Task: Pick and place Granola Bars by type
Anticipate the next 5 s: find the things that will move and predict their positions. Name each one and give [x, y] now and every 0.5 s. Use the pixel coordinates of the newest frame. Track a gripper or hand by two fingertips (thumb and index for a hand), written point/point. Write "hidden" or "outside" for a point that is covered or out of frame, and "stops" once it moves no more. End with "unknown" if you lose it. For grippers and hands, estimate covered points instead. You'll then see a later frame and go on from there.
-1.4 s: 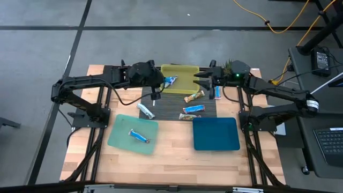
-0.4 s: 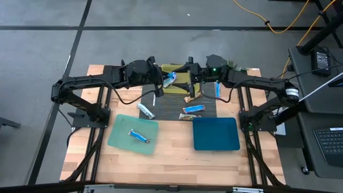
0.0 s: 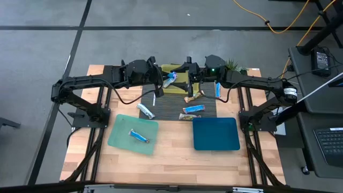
blue and silver granola bar: [171, 77] [177, 74] [183, 72] [194, 78] [211, 99] [219, 116] [219, 119] [218, 118] [213, 112] [202, 99] [188, 82]
robot's left gripper: [171, 75]/[171, 76] [171, 75]/[172, 77] [164, 73]/[165, 75] [156, 68]/[157, 71] [157, 69]/[158, 72] [159, 70]/[160, 73] [159, 70]/[159, 73] [158, 70]/[159, 73] [158, 70]/[159, 73] [159, 71]/[160, 74] [157, 68]/[158, 70]
robot's right gripper: [170, 84]/[170, 72] [170, 80]/[170, 76] [175, 75]/[175, 71] [194, 81]/[194, 78] [213, 105]/[212, 102] [218, 120]/[218, 117] [216, 125]/[216, 123] [218, 130]/[218, 128] [210, 126]/[211, 124] [199, 103]/[199, 101] [186, 86]/[186, 84]

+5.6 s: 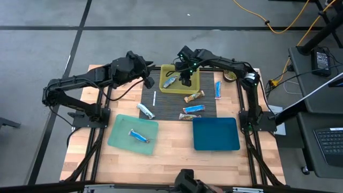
human hand: [196, 188]/[197, 181] [193, 186]/[195, 178] [192, 185]/[193, 177] [191, 184]/[193, 175] [194, 181]/[195, 172] [204, 189]/[205, 180] outside outside outside outside outside
robot's left gripper: [154, 62]/[155, 65] [156, 64]/[158, 66] [155, 63]/[157, 65] [155, 63]/[157, 65] [155, 63]/[157, 65] [151, 75]/[152, 78] [146, 92]/[146, 95] [142, 106]/[142, 108] [142, 109]/[140, 113] [145, 105]/[142, 112] [146, 107]/[143, 114]
robot's right gripper: [179, 81]/[179, 79] [178, 81]/[178, 79] [177, 80]/[177, 78] [176, 80]/[176, 77] [177, 78]/[178, 71] [182, 74]/[182, 68] [191, 89]/[190, 82] [197, 90]/[197, 83] [196, 94]/[197, 87] stops

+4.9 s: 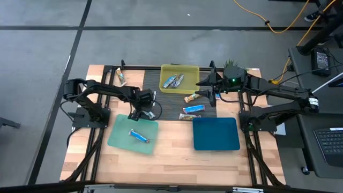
white and teal granola bar: [146, 111] [147, 110] [147, 110] [147, 111] [147, 110] [148, 106] [156, 88] [160, 76] [164, 73] [167, 72] [167, 72]
robot's left gripper: [146, 107]/[143, 114] [146, 106]/[145, 110] [146, 104]/[146, 104] [146, 106]/[144, 111] [147, 108]/[145, 113] [145, 106]/[144, 107] [157, 87]/[157, 88] [161, 76]/[161, 77] [164, 76]/[164, 77] [167, 73]/[168, 74] [168, 73]/[169, 74]
robot's right gripper: [195, 92]/[196, 85] [195, 91]/[196, 84] [195, 92]/[196, 84] [196, 92]/[197, 85] [197, 94]/[198, 87] [197, 94]/[198, 87] [198, 94]/[199, 87] [195, 89]/[196, 81] [189, 79]/[191, 66] [177, 77]/[177, 63] [171, 76]/[170, 63]

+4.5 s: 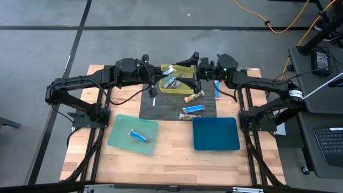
white and teal granola bar: [167, 72] [167, 72] [168, 72] [168, 72] [168, 74] [188, 87] [212, 97] [223, 110] [226, 120] [224, 123] [222, 125]
robot's left gripper: [167, 73]/[168, 74] [168, 73]/[169, 74] [168, 73]/[169, 74] [169, 73]/[169, 75] [161, 70]/[163, 78] [159, 72]/[161, 80] [160, 72]/[162, 81] stops
robot's right gripper: [177, 77]/[177, 63] [171, 76]/[170, 63] [171, 73]/[170, 66] [171, 71]/[170, 68] [171, 72]/[171, 69] [186, 86]/[185, 83] [214, 96]/[213, 93] [223, 112]/[223, 110] [221, 116]/[222, 114] [218, 122]/[219, 120] [216, 123]/[217, 121]

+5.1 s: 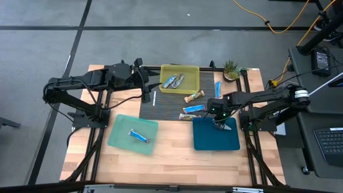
white and teal granola bar: [221, 125] [218, 126] [216, 127] stops
blue granola bar with red end: [218, 90] hidden hidden hidden [218, 90] [218, 90] [218, 90] [217, 88] [216, 85] [211, 78] [206, 72]
robot's left gripper: [160, 75]/[162, 83] [160, 75]/[162, 83] [160, 75]/[162, 83] [159, 73]/[161, 81] [158, 71]/[161, 78] [158, 71]/[160, 78] [158, 71]/[161, 78] [158, 71]/[161, 78] [158, 71]/[161, 78] [158, 71]/[161, 78] [163, 68]/[166, 75]
robot's right gripper: [216, 123]/[217, 121] [213, 125]/[215, 120] [220, 115]/[222, 108] [219, 95]/[222, 89] [218, 85]/[223, 82] [214, 90]/[221, 87] [213, 93]/[220, 90] [214, 93]/[218, 91] [215, 86]/[216, 86] [212, 70]/[213, 69] [207, 75]/[207, 72]

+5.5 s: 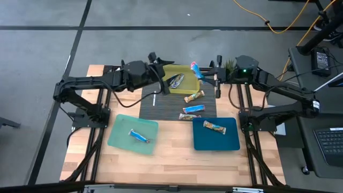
blue granola bar with red end: [197, 72] [189, 75] [186, 76] [186, 75] [186, 75] [190, 71] [180, 80] [159, 99] [155, 102] stops
robot's left gripper: [174, 62]/[179, 74] [180, 61]/[184, 74] [182, 64]/[185, 77] [183, 67]/[184, 73] [184, 70]/[184, 73] [183, 69]/[184, 72] [183, 70]/[183, 71] [184, 71]/[184, 71] [169, 81]/[169, 82] [161, 92]/[163, 99] [160, 95]/[162, 102]
robot's right gripper: [199, 78]/[199, 76] [189, 80]/[190, 78] [187, 81]/[187, 78] [187, 79]/[187, 76] [186, 80]/[186, 77] [191, 72]/[193, 60] [197, 72]/[199, 58] [194, 75]/[196, 61] [198, 82]/[198, 68] [199, 80]/[200, 67] [201, 82]/[201, 69]

